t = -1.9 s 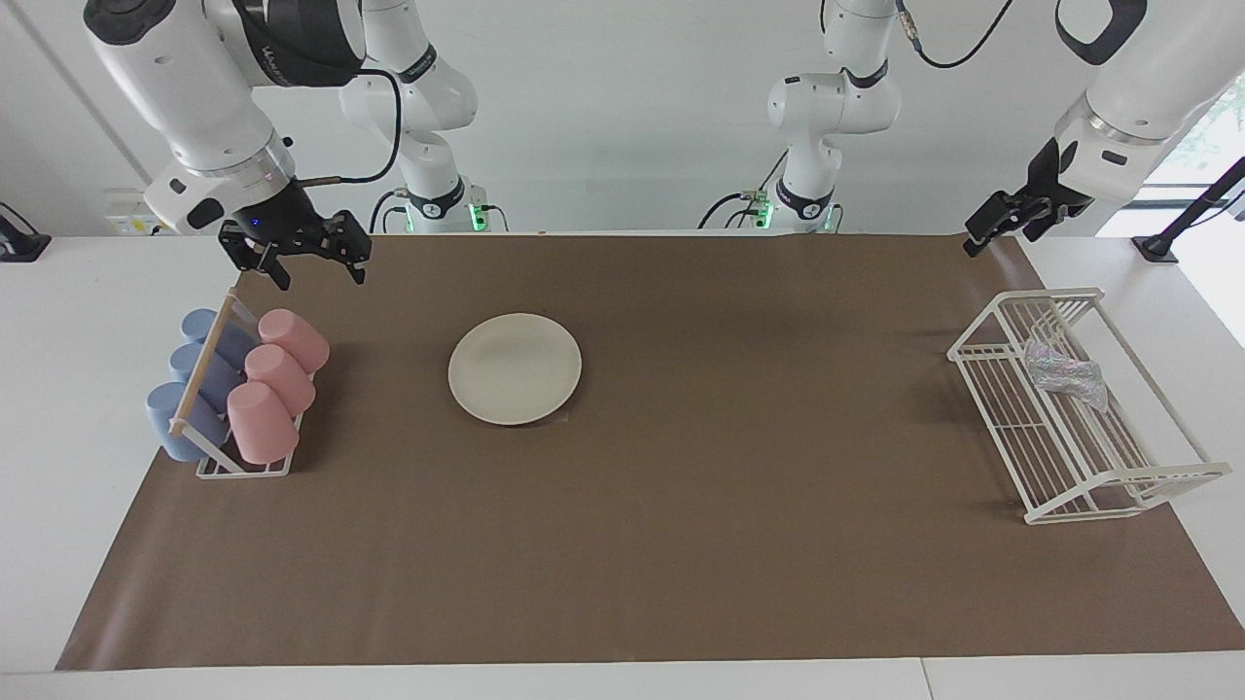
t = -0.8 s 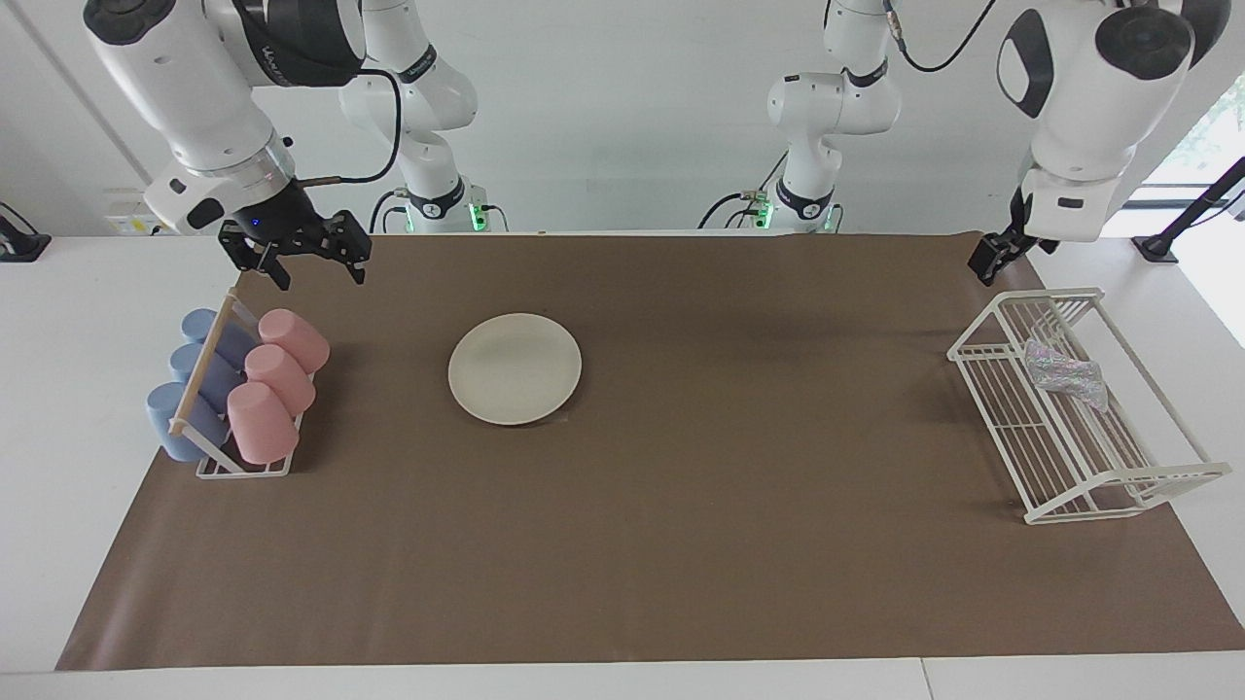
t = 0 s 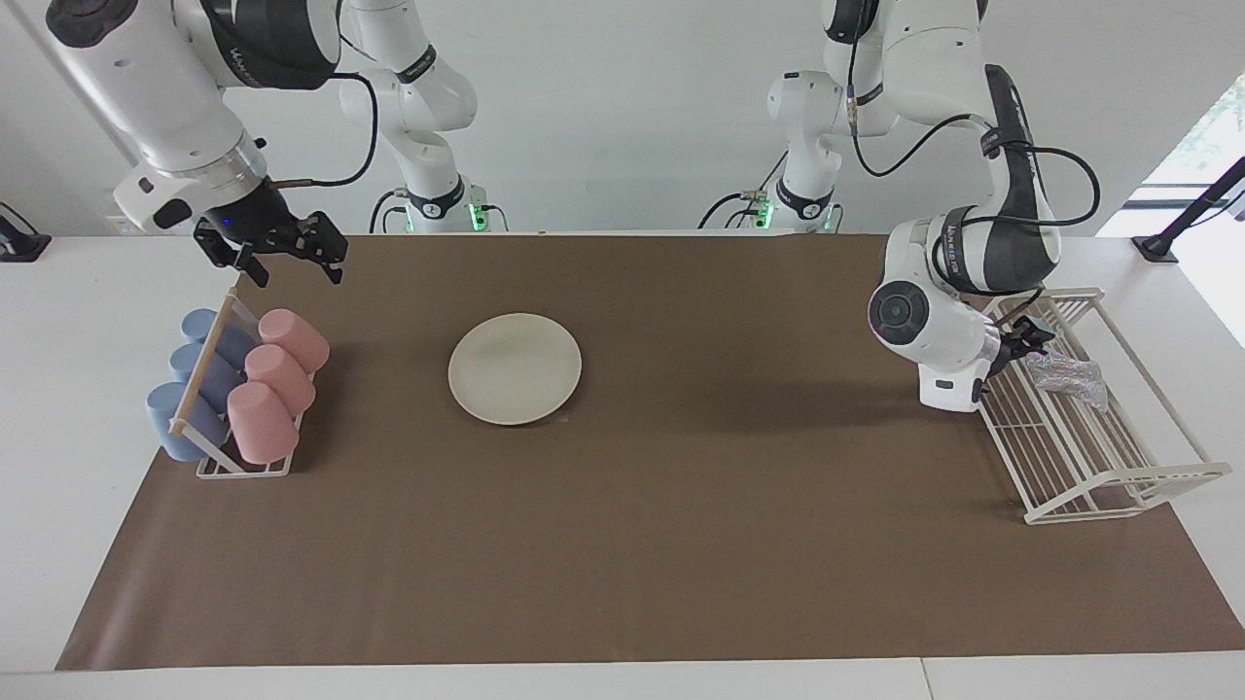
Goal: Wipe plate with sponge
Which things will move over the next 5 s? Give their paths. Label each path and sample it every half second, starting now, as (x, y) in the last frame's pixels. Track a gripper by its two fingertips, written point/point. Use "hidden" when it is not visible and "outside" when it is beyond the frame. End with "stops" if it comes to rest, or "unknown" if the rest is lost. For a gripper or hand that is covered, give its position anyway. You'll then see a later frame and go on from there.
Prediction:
silvery mesh sponge: (1066, 375) (1066, 375) (1068, 376) (1072, 377) hidden hidden (934, 278) (851, 265) (771, 252) (725, 239) (729, 249)
robot's left gripper: (987, 386)/(1041, 351) (1006, 391)/(1060, 354) (1019, 387)/(1060, 359) (1044, 373)/(1046, 372) (1050, 362)/(1052, 360) (978, 311)/(980, 309) (949, 261)/(949, 260) (872, 250)/(872, 250) (789, 231)/(788, 232) (746, 228)/(746, 229) (757, 244)/(756, 245)
robot's right gripper: (266, 283)/(335, 280) (266, 283)/(335, 280) (282, 289)/(349, 293) (296, 292)/(356, 305) (349, 272)/(398, 299) (411, 250)/(455, 283) (472, 249)/(497, 288) (546, 234)/(569, 278) (613, 243)/(628, 289) (660, 230)/(679, 273) (688, 219)/(708, 260)

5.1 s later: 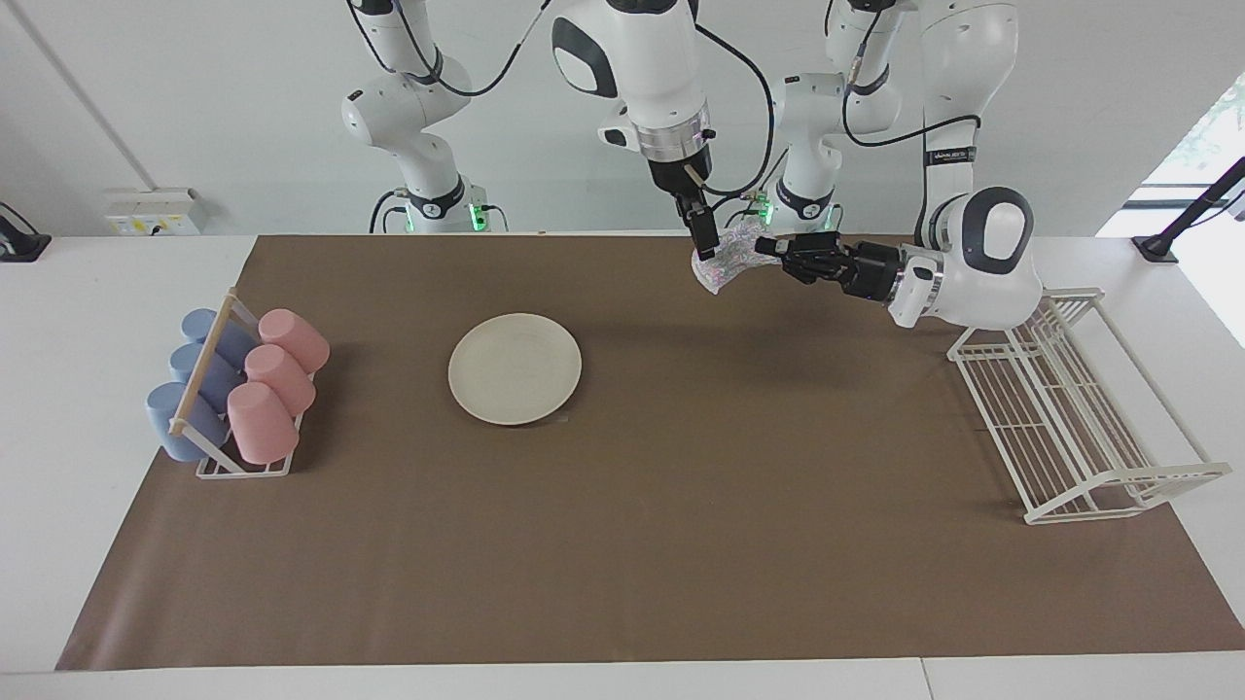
silvery mesh sponge: (731, 255) (731, 255) (732, 254) (733, 252) (729, 250) (690, 262) (576, 306) (519, 354) (537, 350) stops
robot's left gripper: (760, 244)/(760, 246) (761, 244)/(760, 245) (761, 242)/(760, 243) (760, 240)/(760, 241) (757, 238)/(757, 239) (767, 221)/(760, 239) (793, 231)/(797, 252) (829, 250)/(841, 267) (835, 271)/(853, 284) (836, 295)/(868, 299) (845, 307)/(879, 307)
robot's right gripper: (688, 218)/(708, 259) (702, 233)/(722, 270) (715, 225)/(734, 261) (724, 246)/(735, 266) (729, 256)/(732, 261) (685, 271)/(688, 276) (567, 306)/(571, 311) (504, 359)/(507, 363) (540, 353)/(543, 357) (500, 371)/(504, 374) (518, 365)/(521, 368)

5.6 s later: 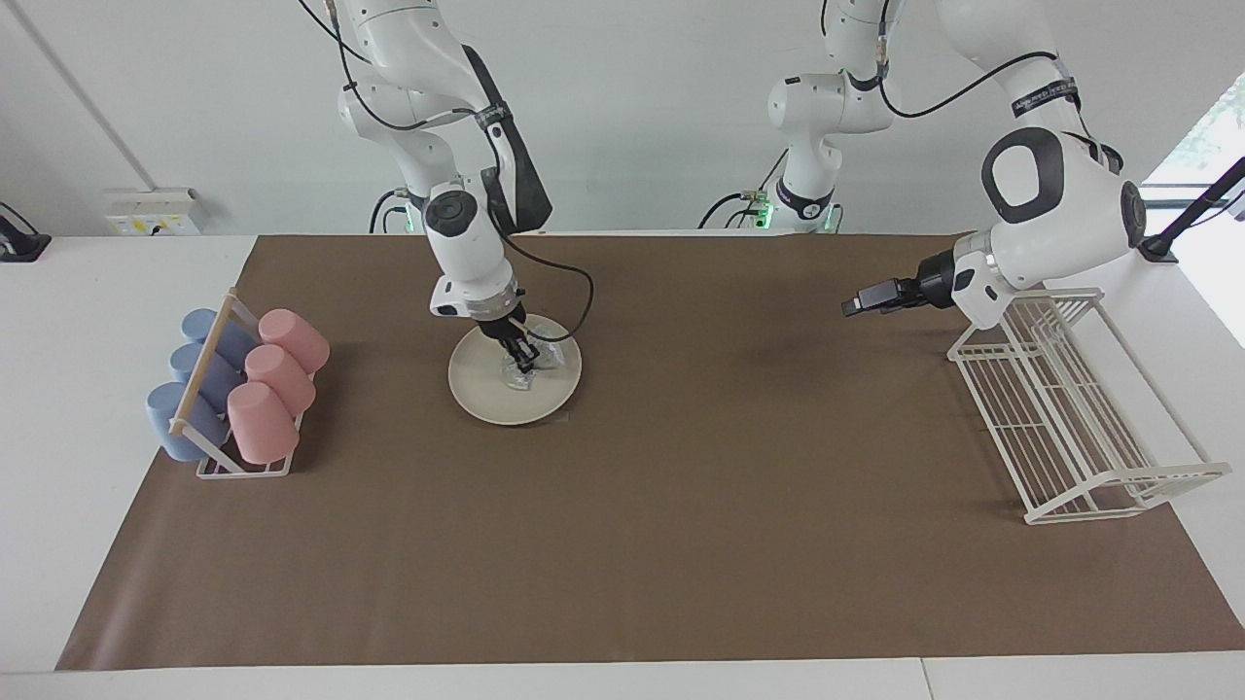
silvery mesh sponge: (531, 360) (514, 368) (547, 353) (595, 341) (675, 330) (711, 337) (716, 338) stops
robot's left gripper: (847, 310)/(880, 309) (848, 311)/(881, 310) (848, 311)/(881, 310) (848, 313)/(881, 311) (827, 302)/(851, 305) (805, 277)/(810, 299) (739, 292)/(751, 316) (745, 313)/(757, 333) (742, 325)/(752, 339) (728, 332)/(729, 334) (731, 334)/(732, 335)
robot's right gripper: (524, 367)/(528, 370) (497, 376)/(500, 380) (531, 364)/(535, 368) (593, 346)/(595, 350) (666, 333)/(669, 339) (703, 346)/(706, 351) (706, 344)/(708, 349) (707, 344)/(710, 349) (707, 345)/(709, 350) (707, 347)/(710, 352) (709, 347)/(718, 363)

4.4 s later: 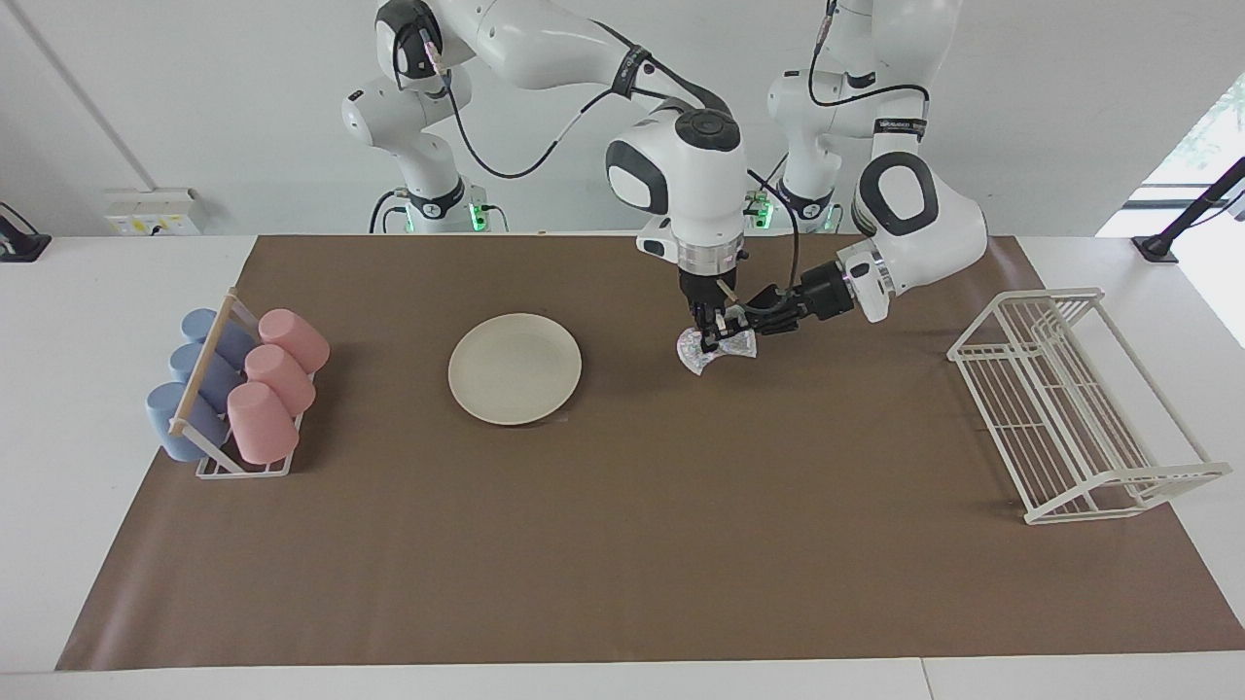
silvery mesh sponge: (716, 342) (718, 346) (723, 343) (755, 338) (791, 331) (800, 323) (836, 298) (896, 274) (959, 272) (1022, 302) (1062, 347)
robot's left gripper: (726, 331)/(730, 335) (730, 334)/(731, 335) (733, 333)/(734, 334) (767, 328)/(768, 329) (798, 322)/(801, 322) (797, 312)/(800, 311) (835, 284)/(839, 282) (891, 261)/(894, 259) (944, 266)/(948, 263) (1014, 294)/(1018, 292) (1046, 353)/(1049, 351)
robot's right gripper: (707, 346)/(710, 352) (710, 347)/(715, 358) (658, 335)/(684, 375) (511, 291)/(566, 316) (385, 277)/(451, 288) (326, 274)/(396, 276) (278, 272)/(350, 272) (261, 275)/(334, 273) (263, 277)/(336, 277) stops

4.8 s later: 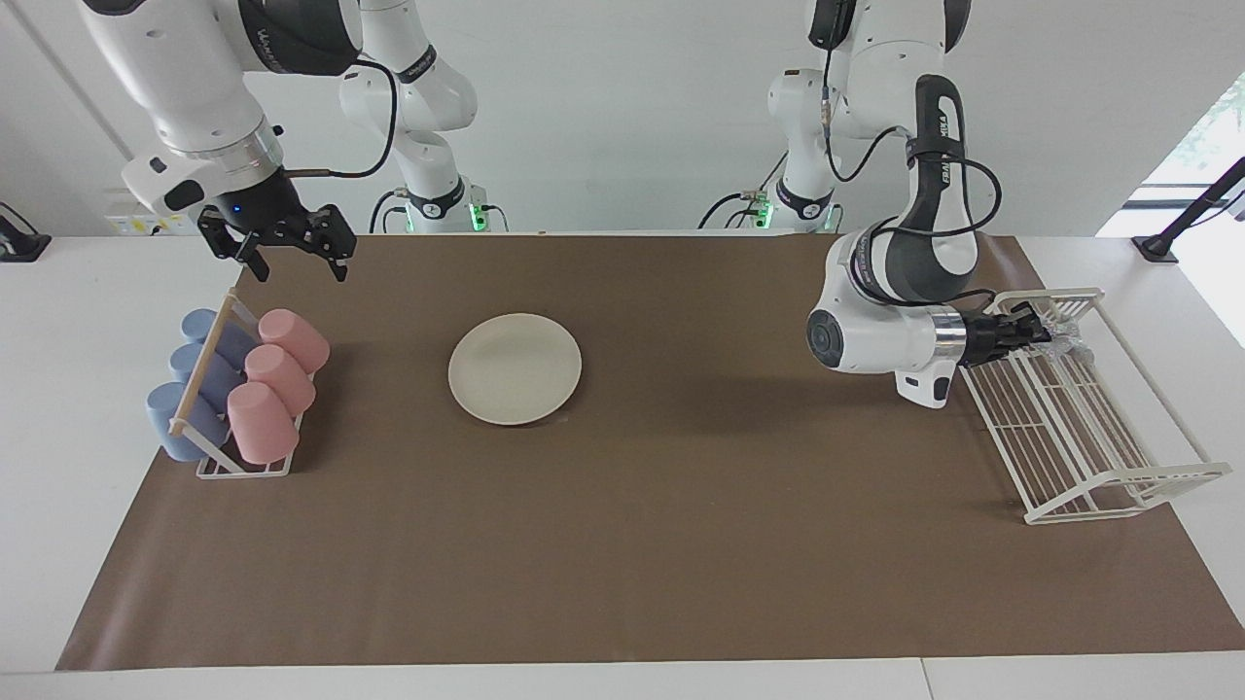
silvery mesh sponge: (1058, 338) (1070, 363) (1069, 373) (1060, 379) stops
robot's left gripper: (1042, 337)/(1045, 335) (1053, 362)/(1056, 360) (1052, 368)/(1056, 366) (1041, 376)/(1059, 366) (1020, 384)/(1076, 354) (1006, 381)/(1064, 349) (996, 333)/(1049, 299) (960, 253)/(1012, 233) (977, 265)/(1027, 247) (938, 249)/(995, 233) (922, 277)/(976, 263)

